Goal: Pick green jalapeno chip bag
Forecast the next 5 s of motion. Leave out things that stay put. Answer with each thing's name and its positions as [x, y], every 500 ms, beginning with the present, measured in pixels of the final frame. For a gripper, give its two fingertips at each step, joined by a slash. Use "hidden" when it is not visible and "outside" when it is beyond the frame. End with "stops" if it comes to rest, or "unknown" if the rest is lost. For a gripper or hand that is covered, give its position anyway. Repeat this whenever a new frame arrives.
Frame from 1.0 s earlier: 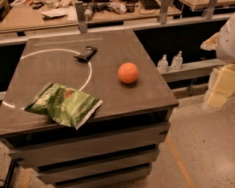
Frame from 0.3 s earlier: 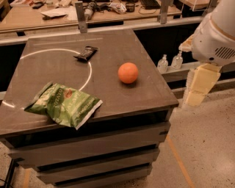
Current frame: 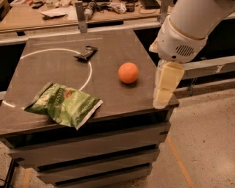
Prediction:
green jalapeno chip bag: [64, 105] [64, 105] [64, 105] [64, 105] [64, 104] [64, 103] [65, 102] [67, 104] [69, 106] [69, 106] [59, 91]
robot gripper: [159, 107]/[157, 97] [115, 108]/[112, 97] [86, 118]/[85, 101] [65, 134]/[66, 107] [58, 141]/[60, 108] [59, 142]/[60, 106] [62, 139]/[61, 104] [61, 132]/[61, 109] [60, 125]/[60, 115] [59, 123]/[60, 116] [48, 104]/[50, 99]

